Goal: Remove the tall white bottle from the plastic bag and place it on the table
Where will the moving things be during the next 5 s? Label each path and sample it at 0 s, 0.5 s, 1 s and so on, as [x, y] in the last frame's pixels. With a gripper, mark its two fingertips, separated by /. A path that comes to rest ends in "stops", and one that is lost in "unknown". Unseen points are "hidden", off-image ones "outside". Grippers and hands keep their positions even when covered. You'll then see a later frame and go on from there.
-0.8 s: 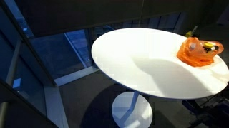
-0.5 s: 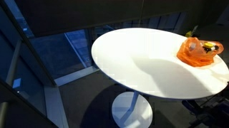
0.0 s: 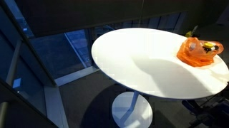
tall white bottle: [194, 51] [194, 51] [194, 51] [194, 51] [194, 51] [194, 51] [194, 51] [194, 51] [196, 40] [193, 26] [183, 27]
gripper: outside outside/[217, 4] [221, 19]/[210, 24] [217, 33]/[206, 37] [211, 38]/[201, 42] [207, 39]/[197, 43] [203, 42]/[194, 46] [198, 46]/[194, 48] [201, 35]/[197, 37] [199, 20]/[195, 22] [187, 21]/[184, 23]

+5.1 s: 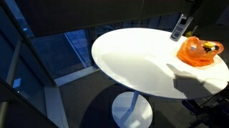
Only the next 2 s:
tall white bottle: [181, 28] [178, 45] [173, 52] [171, 54] [171, 54]
gripper: [186, 23]/[183, 24] [183, 40]/[180, 42] [177, 47]/[175, 49] [176, 49]/[172, 51] [183, 34]/[174, 39]

